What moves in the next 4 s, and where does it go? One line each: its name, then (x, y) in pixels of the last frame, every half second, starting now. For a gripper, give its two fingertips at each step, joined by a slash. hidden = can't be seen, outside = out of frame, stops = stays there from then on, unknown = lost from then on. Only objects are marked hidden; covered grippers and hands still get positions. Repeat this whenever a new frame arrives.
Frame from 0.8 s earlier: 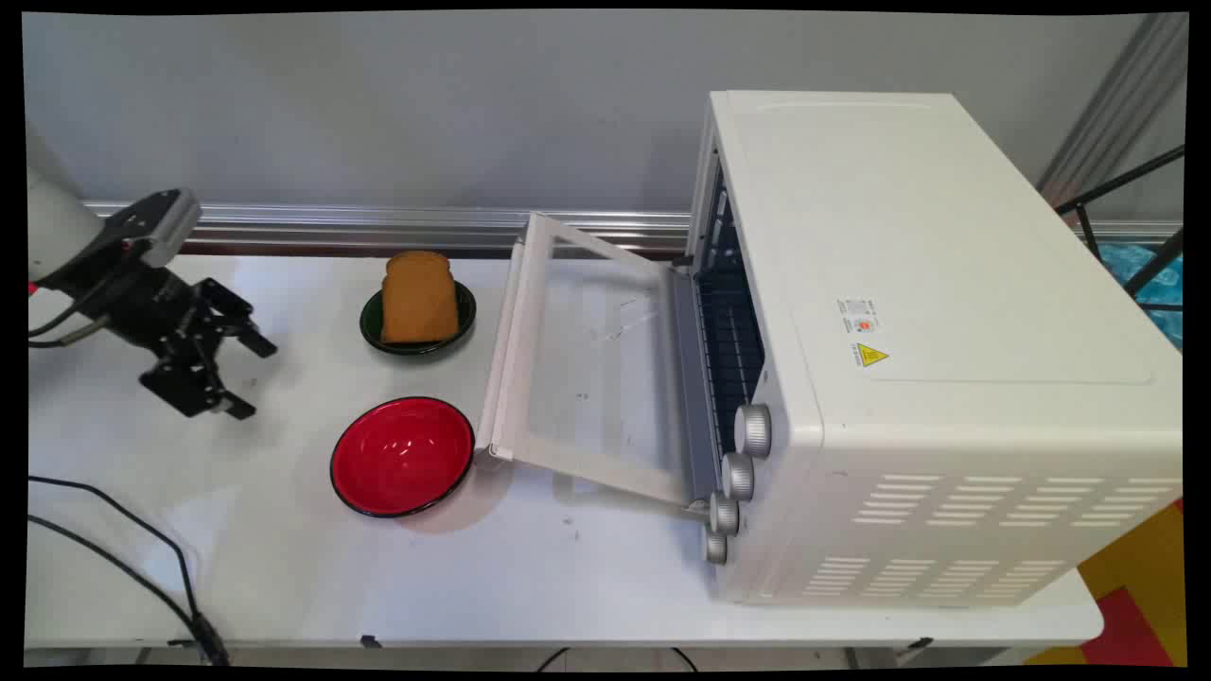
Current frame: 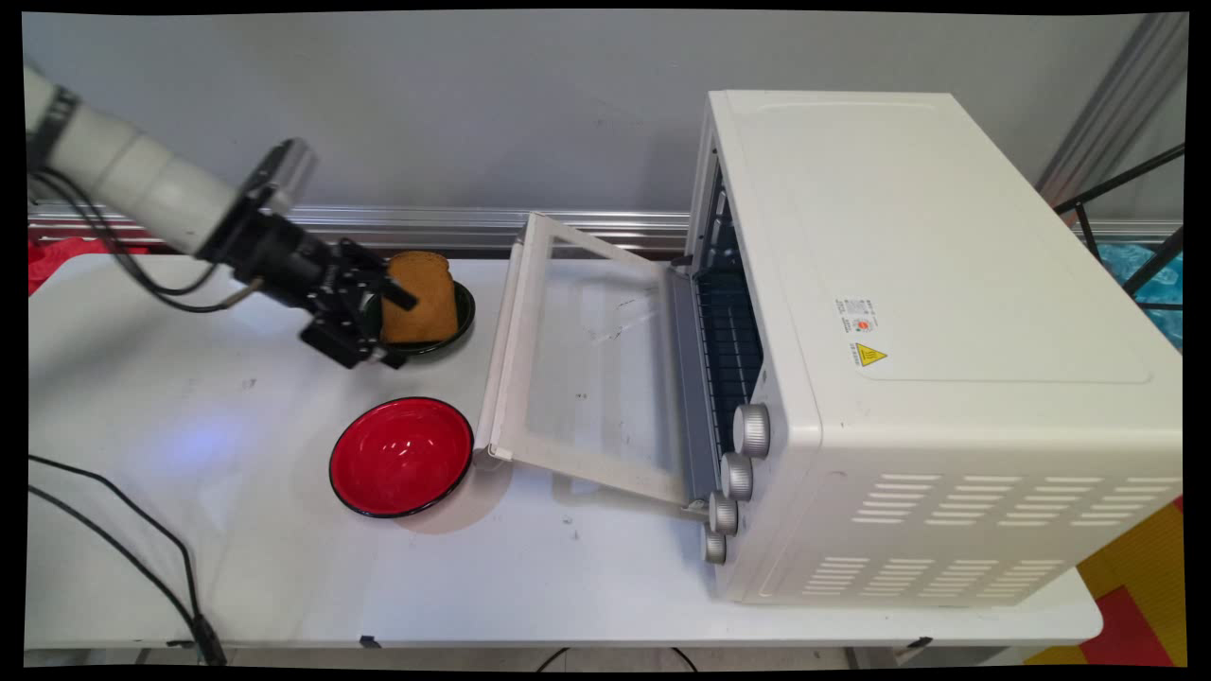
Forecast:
white oven door with glass window: (590, 358) (590, 358) (590, 358) (590, 357) (592, 356) (596, 352) (614, 336) (654, 318) (715, 303)
black robot gripper: (412, 303)/(397, 363) (462, 308)/(449, 369) (492, 318)/(473, 375) (502, 346)/(495, 366) (511, 342)/(505, 355) (521, 333)/(517, 343) (543, 312)/(540, 322) (577, 284)/(573, 293) (605, 259)/(602, 269)

